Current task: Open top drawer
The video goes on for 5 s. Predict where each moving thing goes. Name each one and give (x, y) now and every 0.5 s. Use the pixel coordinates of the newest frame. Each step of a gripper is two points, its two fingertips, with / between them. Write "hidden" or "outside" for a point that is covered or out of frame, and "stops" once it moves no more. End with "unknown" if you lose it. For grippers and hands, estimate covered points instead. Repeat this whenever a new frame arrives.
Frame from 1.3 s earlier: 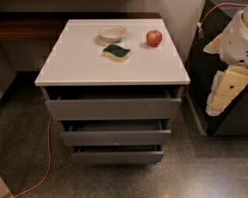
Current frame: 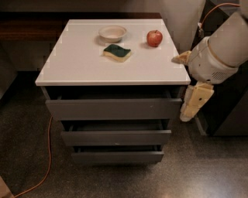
robot gripper with yellow fingers: (172, 60)/(184, 120) (158, 70)/(172, 127) (147, 78)/(162, 131) (138, 85)/(153, 135) (134, 87)/(150, 137) (127, 90)/(143, 137) (122, 92)/(137, 135) (117, 93)/(132, 134) (115, 94)/(129, 132) (115, 96)/(126, 130) (115, 97)/(124, 128)

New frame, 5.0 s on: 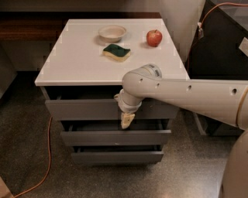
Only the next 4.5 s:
gray drawer: (114, 103) (113, 108) (112, 112) (112, 117) (111, 120) (111, 122) (111, 124) (110, 125) (110, 126) (110, 127)
robot gripper with yellow fingers: (115, 97)/(124, 128) (115, 104)/(120, 121) (115, 111)/(118, 123) (116, 119)/(119, 131) (117, 124)/(119, 136) (118, 127)/(120, 139) (119, 130)/(121, 142) (119, 132)/(121, 143) (120, 134)/(121, 145) (120, 136)/(122, 148)

